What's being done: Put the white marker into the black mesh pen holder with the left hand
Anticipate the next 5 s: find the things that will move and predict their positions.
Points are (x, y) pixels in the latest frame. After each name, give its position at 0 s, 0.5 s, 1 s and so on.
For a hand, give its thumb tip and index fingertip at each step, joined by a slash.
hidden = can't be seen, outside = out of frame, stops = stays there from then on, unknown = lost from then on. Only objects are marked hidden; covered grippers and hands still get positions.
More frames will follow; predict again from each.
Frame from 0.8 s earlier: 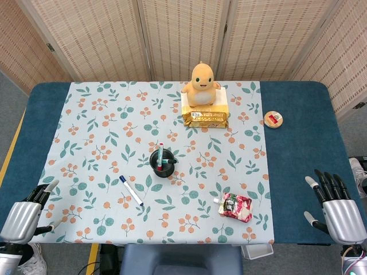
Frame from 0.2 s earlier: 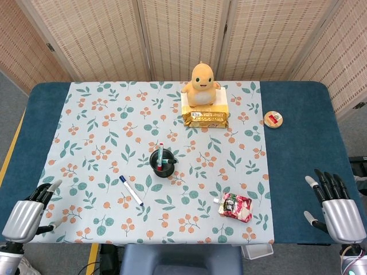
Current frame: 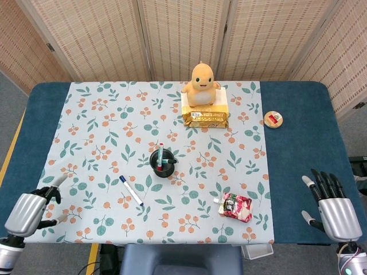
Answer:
white marker with blue cap: (131, 191) (131, 191) (131, 191) (131, 191) (131, 191) (131, 191) (131, 191) (131, 192) (119, 175) (132, 158) (146, 145)
left robot hand: (67, 215)/(67, 175) (99, 209)/(105, 186) (126, 201)/(131, 194) (129, 201)/(135, 197) (131, 198)/(140, 196) (132, 198)/(140, 196) (132, 197)/(139, 195) (132, 198)/(138, 195) (124, 187)/(128, 182) (135, 163)/(136, 157) (148, 144)/(147, 137)

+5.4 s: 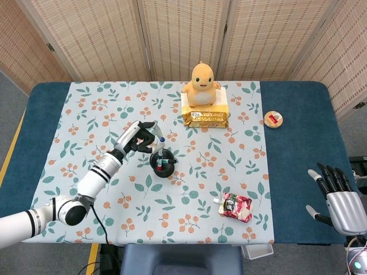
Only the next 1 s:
white marker with blue cap: (161, 147) (162, 154) (160, 159)
left robot hand: (163, 145)/(162, 138) (166, 151)/(163, 143) (163, 161)/(163, 130)

